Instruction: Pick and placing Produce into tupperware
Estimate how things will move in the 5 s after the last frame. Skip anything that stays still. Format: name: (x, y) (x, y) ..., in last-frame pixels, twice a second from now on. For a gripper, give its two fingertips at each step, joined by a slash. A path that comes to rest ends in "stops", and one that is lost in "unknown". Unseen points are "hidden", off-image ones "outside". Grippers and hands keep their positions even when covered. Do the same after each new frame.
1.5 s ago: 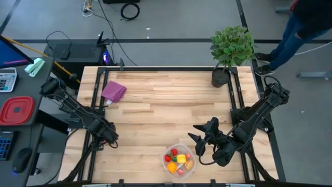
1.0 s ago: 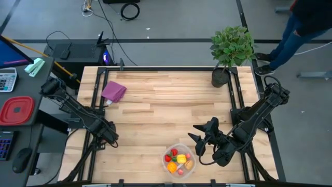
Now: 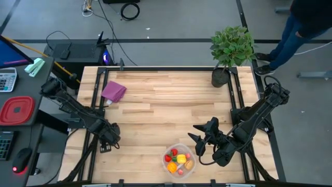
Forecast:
red toy fruit: hidden hidden hidden hidden (101, 136) (108, 136) (138, 139) (159, 152) (179, 165) (179, 168) (179, 168)
robot's left gripper: (106, 141)/(106, 141) (107, 140)/(107, 143) (106, 132)/(105, 141) (104, 130)/(104, 138) (102, 133)/(103, 140) (110, 135)/(110, 142) (146, 132)/(144, 141) (175, 146)/(170, 154) (183, 162)/(179, 169) (183, 166)/(178, 174) (183, 163)/(179, 172)
robot's right gripper: (188, 133)/(193, 126) (188, 133)/(193, 126) (188, 133)/(193, 126) (188, 133)/(193, 126) (188, 133)/(193, 126) (188, 133)/(193, 125) (186, 129)/(192, 122) (185, 124)/(190, 117) stops

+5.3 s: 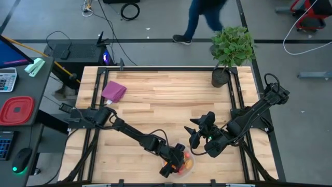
robot's left gripper: (184, 163)/(179, 172) (183, 155)/(178, 164) (165, 116)/(163, 127) (134, 78)/(136, 89) (118, 60)/(122, 69) (96, 66)/(101, 74) (100, 84)/(103, 91) (115, 93)/(117, 99) (129, 97)/(130, 104) (131, 102)/(131, 108) (131, 104)/(132, 111)
robot's right gripper: (184, 126)/(190, 119) (184, 127)/(190, 120) (191, 134)/(195, 126) (204, 122)/(207, 112) (210, 103)/(213, 95) (213, 105)/(213, 97) (218, 105)/(216, 96) (212, 111)/(210, 103) (213, 115)/(211, 107) (212, 117)/(210, 108) (211, 118)/(209, 110)

